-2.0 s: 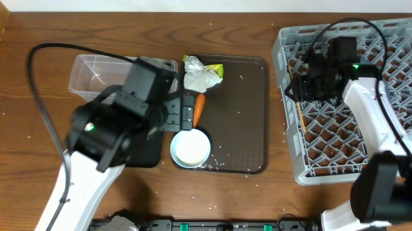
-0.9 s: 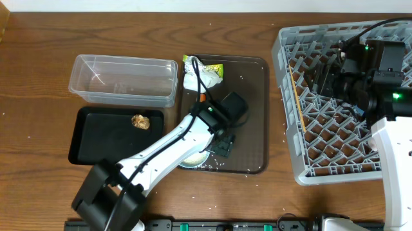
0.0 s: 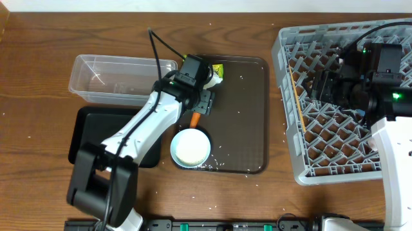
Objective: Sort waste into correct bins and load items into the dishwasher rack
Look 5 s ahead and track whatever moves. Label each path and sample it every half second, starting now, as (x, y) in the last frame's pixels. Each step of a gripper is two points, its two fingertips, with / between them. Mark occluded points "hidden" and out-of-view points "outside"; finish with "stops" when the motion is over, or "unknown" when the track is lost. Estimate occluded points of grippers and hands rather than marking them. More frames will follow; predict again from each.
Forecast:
orange carrot: (198, 110) (198, 110) (198, 110) (198, 110) (198, 110) (198, 110) (198, 110) (196, 112) (178, 87) (145, 62) (156, 79)
robot's left gripper: (187, 98)/(208, 103) (191, 110)/(210, 116) (193, 108)/(209, 114) (196, 110)/(205, 114) (195, 92)/(205, 96) (191, 102)/(208, 109) (193, 106)/(203, 110) (196, 103)/(202, 106) (173, 70)/(180, 70) (131, 57)/(135, 51) (137, 67)/(145, 54)

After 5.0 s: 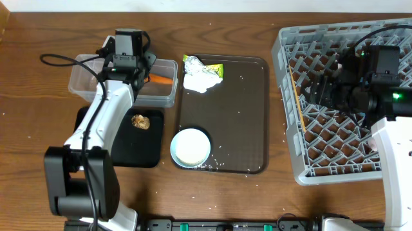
crumpled white napkin: (202, 81) (202, 81) hidden hidden hidden hidden hidden (156, 87) (156, 87) (156, 87) hidden
yellow foil wrapper: (202, 67) (202, 67) (203, 68) (205, 69) (206, 71) (206, 71) (206, 71) hidden hidden hidden (166, 56)
robot's left gripper: (137, 67)/(145, 54) (186, 61)/(206, 64) (202, 72)/(218, 80) (211, 89)/(212, 89) (198, 66)/(199, 66) (155, 68)/(156, 69) (163, 64)/(179, 68) (202, 73)/(216, 81) (208, 79)/(212, 82) (224, 97)/(224, 97) (189, 68)/(190, 69)

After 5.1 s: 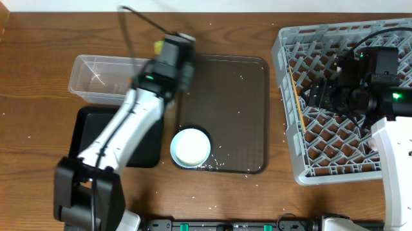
yellow foil wrapper: (166, 56) (159, 81) (153, 91) (148, 92) (146, 92) stops
robot's left gripper: (169, 64)/(170, 64) (145, 78)/(158, 78) (127, 112)/(143, 110) (129, 125)/(152, 121) (130, 130)/(150, 125) (132, 138)/(150, 135) (153, 135)/(172, 135) (189, 151)/(204, 158) (195, 153)/(206, 159) (206, 144)/(218, 150) (206, 161)/(211, 163)

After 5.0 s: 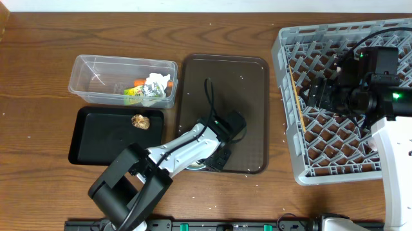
light blue bowl: (194, 150) (190, 142) (147, 123) (131, 123) (126, 128) (125, 126) (125, 125) (133, 111) (143, 88) (193, 84) (251, 77)
white rice: (194, 151) hidden hidden (128, 133) (127, 152) (125, 149) (124, 147) stops
robot's left gripper: (206, 161)/(211, 163) (205, 152)/(206, 152) (168, 120)/(169, 120) (142, 116)/(142, 115) (133, 125)/(133, 125) (133, 125)/(133, 125) (135, 124)/(135, 124) (132, 119)/(132, 119) (144, 87)/(144, 87) (201, 82)/(201, 82) (266, 75)/(267, 75)
robot's right gripper: (302, 92)/(326, 99) (302, 95)/(326, 102) (302, 95)/(326, 102) (301, 95)/(326, 103) (302, 95)/(326, 103) (302, 95)/(326, 103) (302, 95)/(326, 103) (301, 97)/(326, 104) (304, 94)/(328, 102) (342, 93)/(367, 106) (341, 97)/(366, 111)

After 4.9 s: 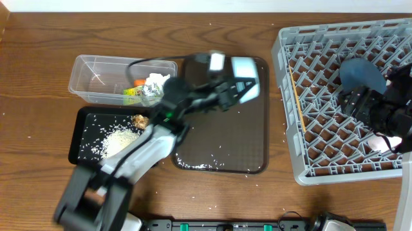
light blue bowl: (245, 79) (273, 71) (300, 86) (300, 91) (299, 94) stops
robot's left gripper: (256, 78)/(257, 78) (284, 69)/(284, 69) (311, 85)/(311, 85) (312, 88)/(312, 88) (296, 83)/(305, 78) (256, 86)/(275, 78) (174, 84)/(205, 83) (94, 129)/(136, 122) (89, 131)/(132, 123) stops
robot's right gripper: (341, 97)/(366, 110) (340, 98)/(365, 113) (340, 99)/(365, 114) (339, 102)/(364, 117) (339, 102)/(364, 117) (339, 102)/(364, 116) (329, 93)/(356, 97) (320, 120)/(358, 113) (319, 127)/(357, 123) (299, 135)/(338, 116) (282, 154)/(314, 136)

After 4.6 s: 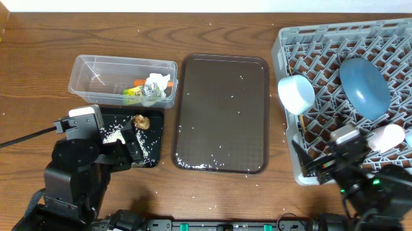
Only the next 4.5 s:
robot's left gripper: (88, 131)/(131, 123) (89, 131)/(131, 123) (89, 131)/(131, 123) (89, 131)/(131, 123) (68, 136)/(110, 123) (92, 136)/(132, 134) (113, 137)/(147, 135) (118, 133)/(150, 132) stops
robot's right gripper: (294, 141)/(330, 122) (281, 152)/(313, 135) stops

